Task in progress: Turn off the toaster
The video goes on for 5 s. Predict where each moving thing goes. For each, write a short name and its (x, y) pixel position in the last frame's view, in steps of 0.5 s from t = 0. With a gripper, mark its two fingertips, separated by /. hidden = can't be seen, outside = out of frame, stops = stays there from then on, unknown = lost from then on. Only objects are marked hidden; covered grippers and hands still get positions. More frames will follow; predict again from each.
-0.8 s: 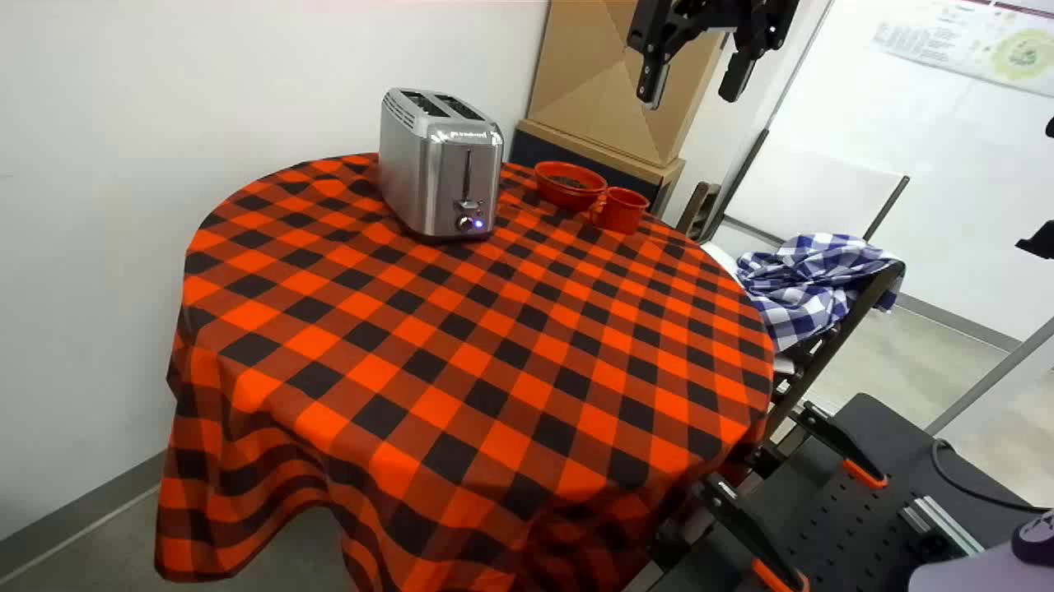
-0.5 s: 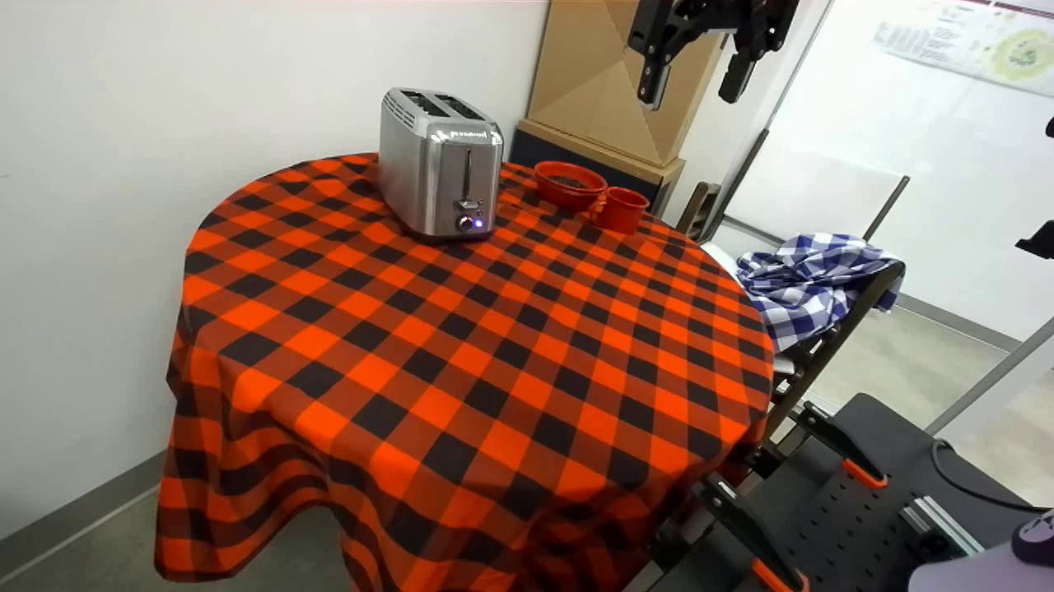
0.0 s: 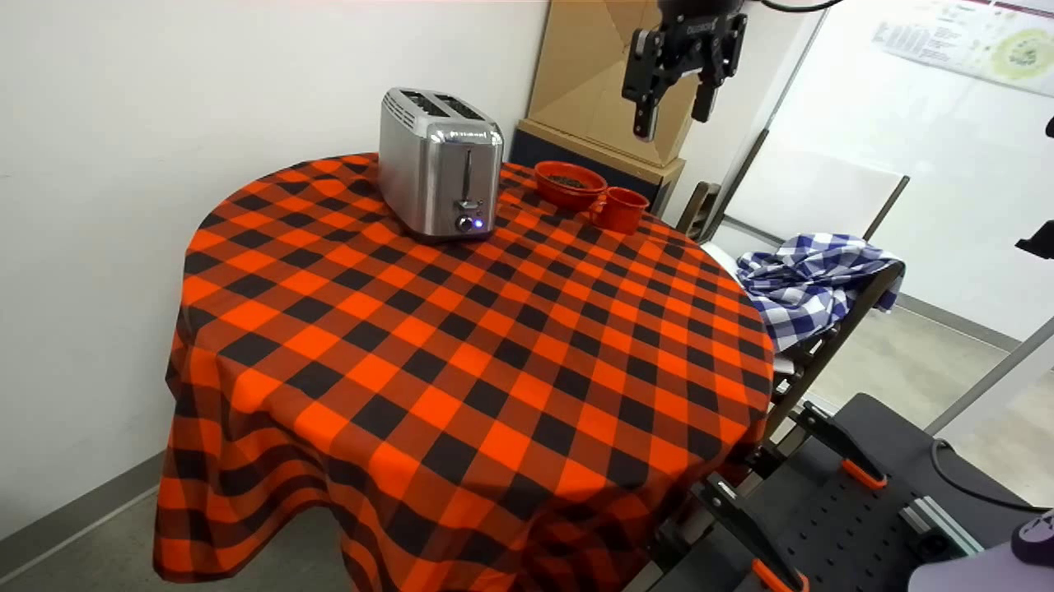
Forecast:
toaster lever: (468, 204) (468, 204) (468, 204) (468, 204) (468, 204) (468, 204) (468, 204) (468, 204) (471, 177) (473, 166) (473, 166)
gripper: (699, 119)/(645, 138) (624, 163)/(583, 185) (577, 198)/(542, 218) (563, 218)/(533, 239) (548, 220)/(515, 240) (532, 220)/(499, 239) (526, 216)/(492, 235) (519, 214)/(483, 231) (515, 212)/(479, 229) (515, 213)/(479, 230) (539, 234)/(504, 252)

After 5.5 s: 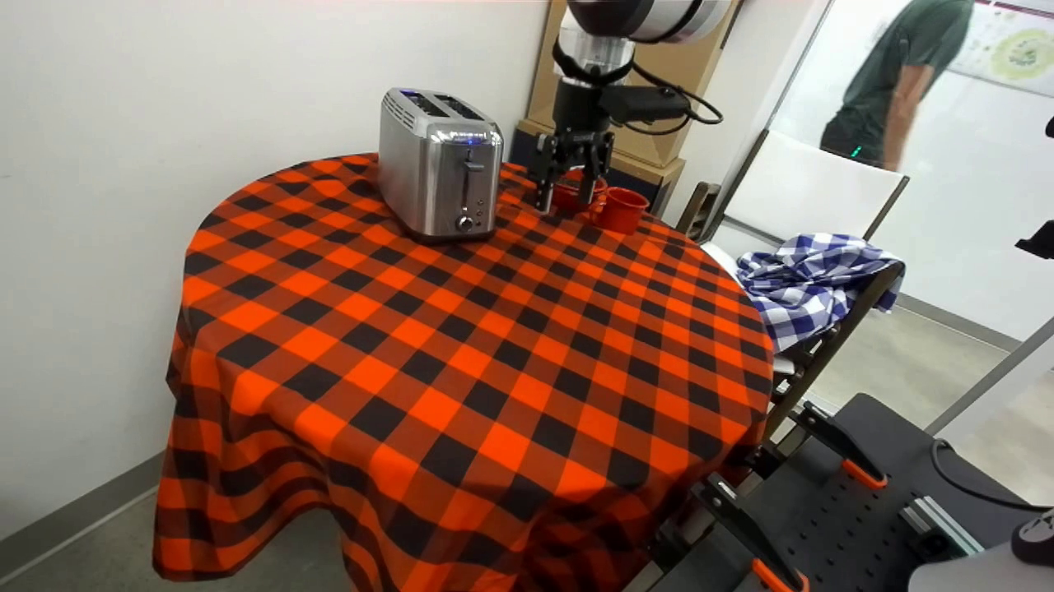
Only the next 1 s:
gripper: (583, 203)/(544, 213) (608, 171)/(564, 166) (623, 161)/(574, 147)

